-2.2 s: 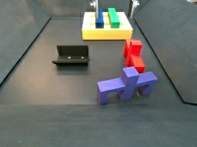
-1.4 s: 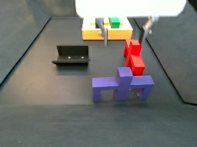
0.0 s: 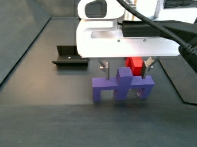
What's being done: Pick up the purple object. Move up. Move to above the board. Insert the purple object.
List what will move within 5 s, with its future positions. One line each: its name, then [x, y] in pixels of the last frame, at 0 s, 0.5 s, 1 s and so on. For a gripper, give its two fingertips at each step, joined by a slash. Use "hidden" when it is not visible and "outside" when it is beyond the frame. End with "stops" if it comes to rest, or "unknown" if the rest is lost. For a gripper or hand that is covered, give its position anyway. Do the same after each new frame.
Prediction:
purple three-legged block: [123, 84] [125, 83] [126, 83] [127, 83] [131, 74] [142, 38] [135, 15] [128, 5] hidden hidden hidden
gripper: [108, 76]/[140, 76] [118, 74]/[133, 74] [118, 74]/[133, 74] [118, 73]/[133, 73] [122, 66]/[138, 66] [131, 22]/[153, 22] outside outside outside outside outside

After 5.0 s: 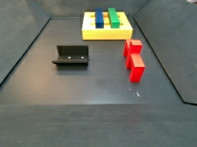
purple three-legged block: hidden [103, 2] [105, 3] [105, 4] [105, 4] [106, 4] [106, 6] [106, 7] stops

